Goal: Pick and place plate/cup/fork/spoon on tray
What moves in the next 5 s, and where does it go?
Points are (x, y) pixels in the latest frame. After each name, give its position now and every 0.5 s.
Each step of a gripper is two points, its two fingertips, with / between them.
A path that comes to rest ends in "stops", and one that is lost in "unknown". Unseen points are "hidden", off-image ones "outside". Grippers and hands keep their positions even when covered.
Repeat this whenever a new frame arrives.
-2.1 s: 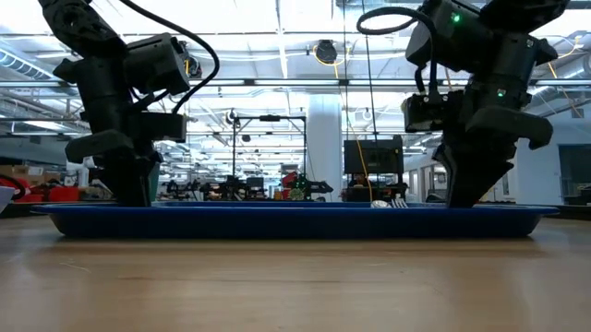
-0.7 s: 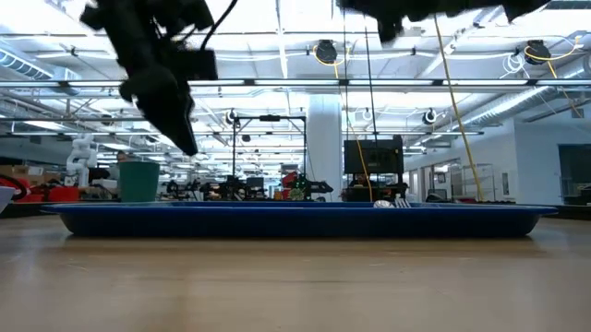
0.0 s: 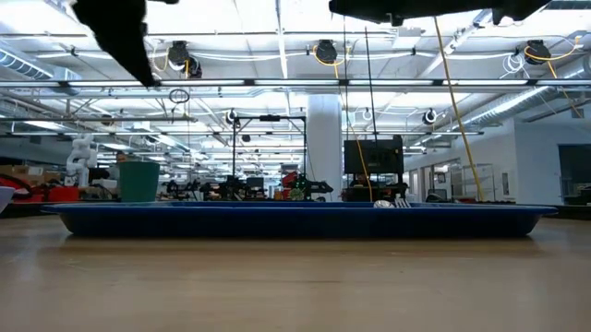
lavender plate: (2, 199) (2, 199) (2, 199) (1, 169) (13, 130) (110, 46) (242, 116) (277, 132) (278, 162) (297, 177) (307, 191)
robot's left gripper: (152, 87)/(152, 84) (4, 94)/outside outside outside outside (70, 111)/(70, 110) (171, 136)/(171, 135) (219, 125)/(219, 124) (247, 148)/(247, 148) (254, 168)/(255, 168) (257, 175)/(259, 175)
robot's right gripper: (329, 5)/(330, 6) outside outside outside outside outside outside outside outside outside outside

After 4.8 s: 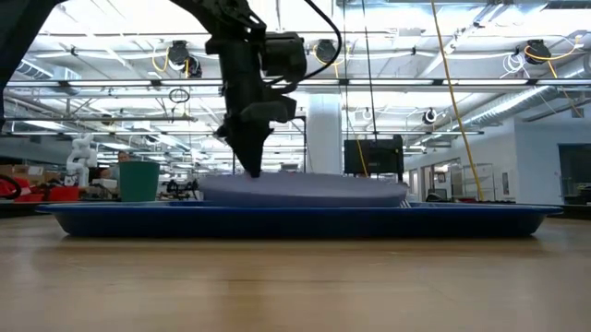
lavender plate: (303, 190) (313, 193) (306, 193) (289, 196) (291, 200) stops
green cup: (139, 188) (139, 188) (139, 188) (139, 188) (139, 188) (139, 188) (139, 188) (139, 188) (139, 188) (137, 183) (153, 161)
robot's left gripper: (253, 176)/(256, 176) (252, 176)/(254, 176) (242, 174)/(243, 175) (207, 209)/(205, 210) (229, 198)/(227, 199) (230, 150)/(230, 152) (189, 127)/(191, 127) (144, 140)/(152, 140) (147, 164)/(157, 166) (149, 181)/(150, 181) (160, 148)/(161, 148)

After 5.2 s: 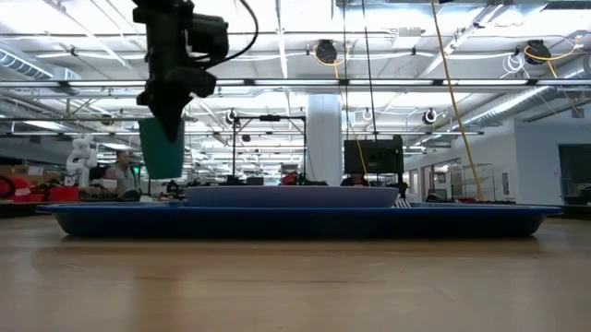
green cup: (163, 148) (179, 169) (190, 182) (190, 182) (191, 183) stops
robot's left gripper: (171, 142)/(172, 142) (182, 163)/(182, 163) (195, 172)/(195, 172) (196, 172)/(197, 171) (196, 172)/(197, 171) (194, 167)/(197, 166) (200, 150)/(203, 149) (211, 123)/(215, 121) (238, 107)/(241, 105) (212, 42)/(210, 34) (83, 112)/(55, 96)

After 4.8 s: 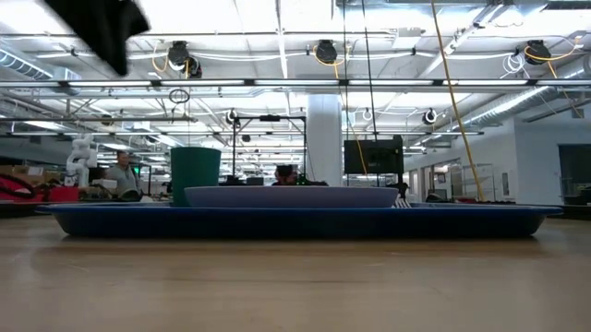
robot's left gripper: (132, 71)/(116, 57) (74, 160)/(42, 146) (14, 204)/outside (26, 224)/outside (44, 227)/(6, 223) (53, 230)/(22, 229) (49, 234)/(22, 236) (27, 230)/outside (34, 188)/outside (173, 109)/(168, 107) outside

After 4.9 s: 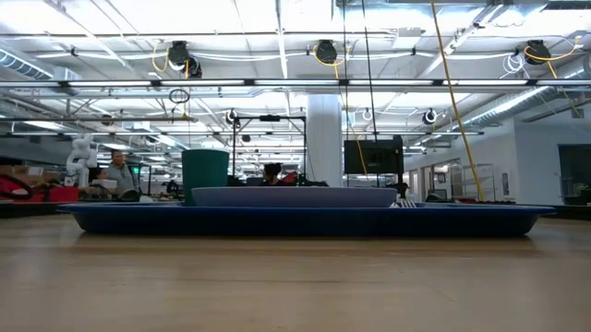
robot's left gripper: outside outside (276, 28)/(278, 21) (193, 7)/outside (167, 26)/(167, 25) (160, 58)/(160, 58) (143, 54)/(143, 53) (141, 56)/(140, 55) (141, 59)/(140, 58) (141, 66)/(140, 66) (141, 66)/(140, 66)
robot's right gripper: outside outside (358, 16)/(358, 21) outside (450, 26)/(450, 26) (465, 50)/(465, 50) (475, 71)/(475, 71) (473, 91)/(473, 91) (463, 86)/(463, 86) stops

